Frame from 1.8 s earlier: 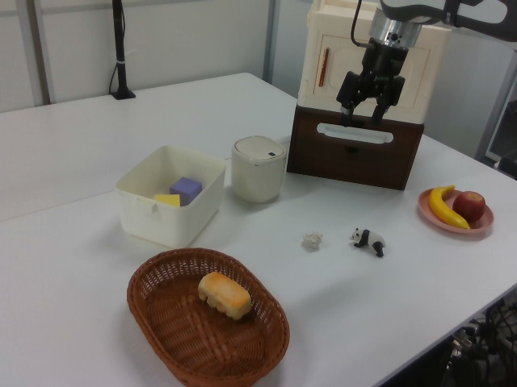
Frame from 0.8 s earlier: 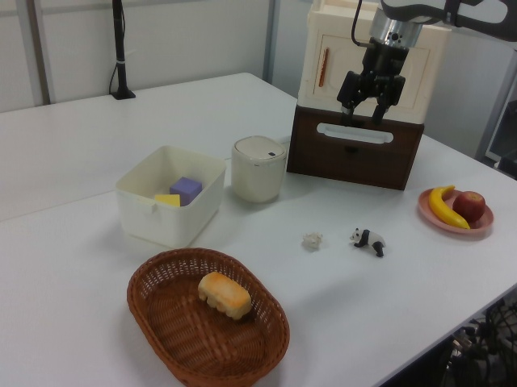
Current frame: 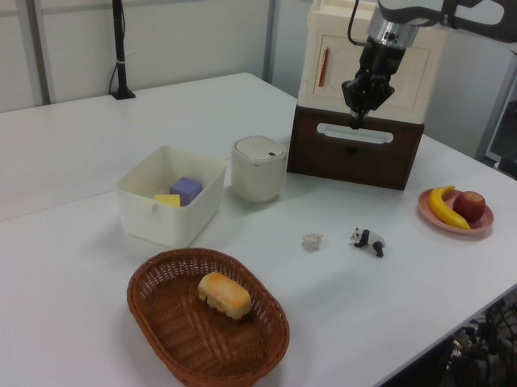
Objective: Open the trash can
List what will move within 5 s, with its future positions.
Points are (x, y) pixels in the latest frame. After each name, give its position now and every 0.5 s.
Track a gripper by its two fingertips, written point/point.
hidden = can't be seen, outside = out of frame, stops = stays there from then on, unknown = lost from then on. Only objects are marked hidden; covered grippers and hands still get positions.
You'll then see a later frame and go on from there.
gripper: (354, 128)/(352, 128) (314, 120)/(313, 120) (296, 125)/(296, 125) (291, 137)/(291, 137) (284, 145)/(284, 145) (281, 148)/(281, 148) (278, 152)/(278, 152) (275, 147)/(275, 147) (274, 148)/(273, 148) (268, 149)/(267, 149) (265, 152)/(265, 152)

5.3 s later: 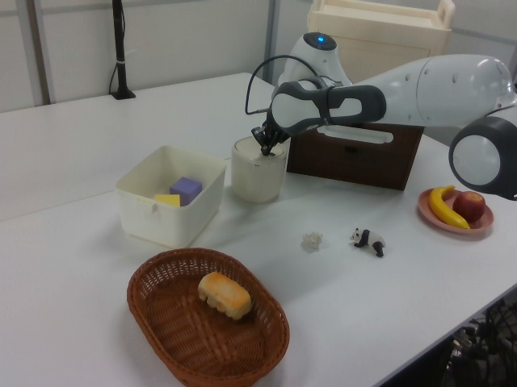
gripper: (265, 152)/(265, 152) (265, 152)/(265, 152) (266, 148)/(265, 148) (266, 148)/(266, 148) (268, 151)/(268, 151) (269, 152)/(269, 152) (269, 152)/(269, 152) (269, 153)/(268, 153) (290, 129)/(288, 129) (329, 130)/(318, 132) (365, 113)/(332, 119)

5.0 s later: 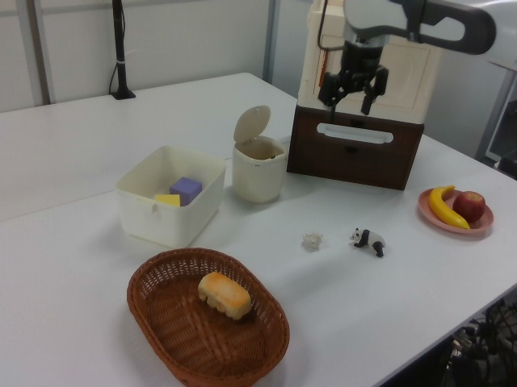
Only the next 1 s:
gripper: (364, 114)/(331, 120) (381, 100)/(347, 98) (378, 103)/(344, 102)

